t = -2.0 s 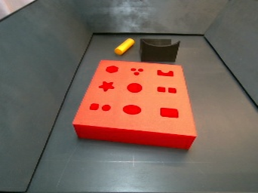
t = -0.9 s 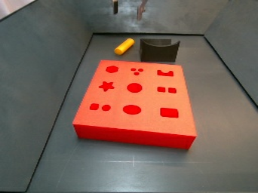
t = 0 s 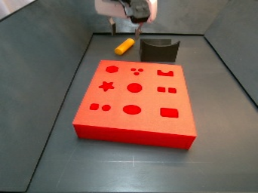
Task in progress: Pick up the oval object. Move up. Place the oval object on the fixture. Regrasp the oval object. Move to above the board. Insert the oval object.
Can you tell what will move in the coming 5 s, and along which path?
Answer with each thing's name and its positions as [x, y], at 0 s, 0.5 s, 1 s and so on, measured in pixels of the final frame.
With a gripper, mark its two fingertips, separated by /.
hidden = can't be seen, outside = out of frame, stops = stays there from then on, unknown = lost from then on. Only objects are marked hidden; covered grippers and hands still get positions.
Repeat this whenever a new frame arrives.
yellow oval peg: [125, 47] [125, 47] [124, 47] [123, 47] [123, 47] [122, 46] [122, 41] [122, 27] [123, 13] [124, 9] [128, 8]
gripper: [137, 40]/[116, 36] [136, 52]/[116, 48] [135, 54]/[116, 50] [126, 51]/[117, 49] [126, 52]/[117, 50] [125, 52]/[117, 50] [126, 46]/[117, 44] [126, 34]/[116, 33] [126, 17]/[116, 15] [126, 4]/[115, 3] [135, 11]/[124, 11]

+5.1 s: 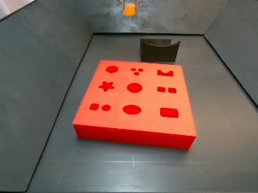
yellow oval peg: [129, 10] [139, 13] [153, 8] [161, 7] [161, 12] [160, 24] [159, 41] [158, 47] stops
gripper: [138, 12]/[126, 12] [148, 17]/[136, 16] [159, 10]/[147, 10] [170, 6]/[157, 6] [171, 5]/[158, 6] [168, 24]/[157, 24] [167, 43]/[156, 43] [172, 44]/[152, 44] [177, 32]/[152, 32] [182, 12]/[154, 12] [186, 2]/outside

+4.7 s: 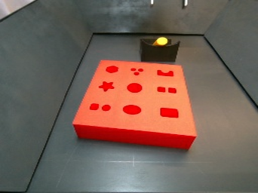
yellow oval peg: [158, 47] [158, 47] [158, 47] [158, 47] [158, 47] [158, 47] [158, 47] [158, 47] [158, 47] [158, 47] [160, 39]
gripper: [184, 7]/[156, 5] [186, 1]/outside [185, 2]/outside [183, 1]/outside outside outside outside [173, 20]/[147, 19] [171, 35]/[147, 35] [170, 43]/[147, 43] [164, 43]/[154, 43]

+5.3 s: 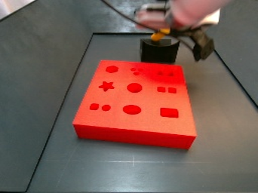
yellow oval peg: [161, 33] [165, 12] [167, 1] hidden hidden hidden hidden [124, 1] [124, 1] [129, 19] [136, 41]
gripper: [167, 33]/[156, 33] [171, 11]/[160, 11] outside outside outside outside outside outside outside outside [149, 45]/[124, 44]

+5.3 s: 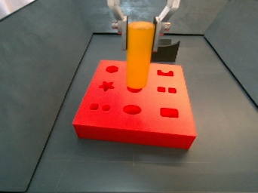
yellow oval peg: [139, 55] [141, 68] [145, 75] [147, 80] [145, 82] [142, 84] [141, 86] [137, 87] [135, 89] [133, 98] [134, 104]
gripper: [153, 50]/[128, 49] [153, 60]/[130, 60] [155, 64]/[132, 64] [161, 75]/[140, 74] [157, 77]/[136, 76] [155, 78]/[134, 77] [153, 82]/[132, 80] [149, 83]/[129, 81] [147, 86]/[127, 83] [144, 91]/[124, 89] [146, 103]/[128, 102]

